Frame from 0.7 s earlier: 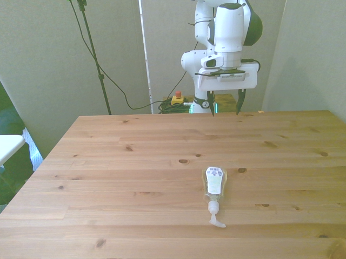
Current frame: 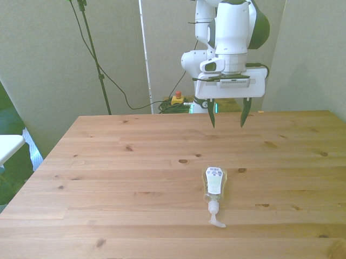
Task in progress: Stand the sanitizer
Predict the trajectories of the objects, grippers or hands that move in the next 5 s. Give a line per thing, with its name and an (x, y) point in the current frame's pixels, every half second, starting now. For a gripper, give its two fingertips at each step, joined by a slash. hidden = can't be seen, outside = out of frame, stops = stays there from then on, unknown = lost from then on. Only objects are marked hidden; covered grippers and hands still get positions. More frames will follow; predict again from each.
clear sanitizer pump bottle: (215, 192) (215, 192) (215, 192) (215, 192) (214, 192) (213, 192) (211, 193) (220, 196) (223, 185) (214, 168) (204, 163)
robot gripper: (214, 128)/(241, 127) (206, 162)/(237, 163) (198, 195)/(233, 199) (195, 213)/(230, 219) (195, 220)/(227, 225) (198, 221)/(216, 223) (202, 221)/(209, 222) (207, 216)/(214, 218) (215, 176)/(223, 177) (210, 145)/(216, 148) (198, 137)/(204, 140)

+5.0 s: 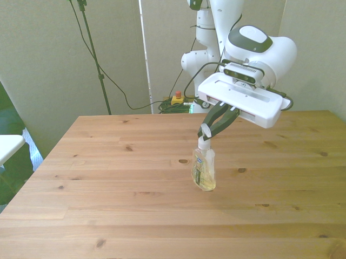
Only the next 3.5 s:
clear sanitizer pump bottle: (204, 163) (198, 172) (192, 180) (194, 185) (196, 186) stops
robot gripper: (198, 137)/(204, 140) (192, 147)/(197, 151) (185, 158)/(191, 161) (186, 159)/(194, 164) (188, 155)/(206, 163) (188, 149)/(218, 162) (198, 133)/(228, 143) (188, 112)/(217, 119)

